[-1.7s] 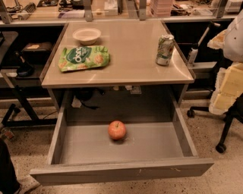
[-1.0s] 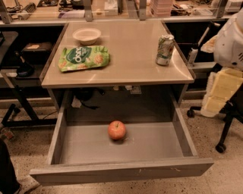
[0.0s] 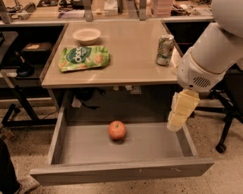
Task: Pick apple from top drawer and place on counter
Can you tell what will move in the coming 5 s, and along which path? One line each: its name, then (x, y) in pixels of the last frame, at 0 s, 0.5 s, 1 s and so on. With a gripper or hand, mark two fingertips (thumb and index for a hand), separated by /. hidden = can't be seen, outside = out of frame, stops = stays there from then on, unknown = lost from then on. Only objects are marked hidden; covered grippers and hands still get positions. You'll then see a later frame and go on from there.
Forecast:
robot gripper: (172, 130)/(173, 71) (154, 140)/(157, 87) (143, 145)/(147, 95) (136, 147)/(141, 100) (125, 145)/(133, 104) (119, 145)/(128, 107) (116, 146)/(126, 110) (113, 147)/(124, 113) (109, 147)/(121, 115) (107, 148)/(119, 117) (105, 148)/(117, 120)

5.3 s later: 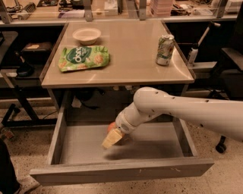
red apple: (116, 131) (114, 136) (113, 136) (113, 135) (112, 131) (112, 122) (112, 118) (114, 106) (116, 92) (119, 78) (120, 66)
robot gripper: (105, 147)/(115, 123) (107, 143)/(113, 127) (106, 144)/(113, 127) (105, 142)/(112, 126) (105, 138)/(111, 122) (104, 129)/(111, 111) (103, 125)/(110, 108) (105, 114)/(112, 96) (106, 99)/(115, 81) (111, 84)/(118, 67) (112, 72)/(119, 56)

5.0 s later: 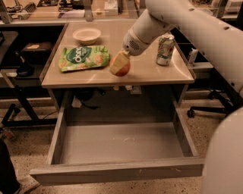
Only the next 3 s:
red apple: (120, 66) (124, 59) (130, 56) (132, 58) stops
robot gripper: (112, 72)/(119, 56) (117, 64)/(123, 50) (122, 60)/(129, 47) (124, 62)/(130, 49) (125, 62)/(131, 49) stops
human hand: outside (2, 72)/(6, 75) (4, 76)/(11, 77) (1, 81)/(4, 84) outside outside outside

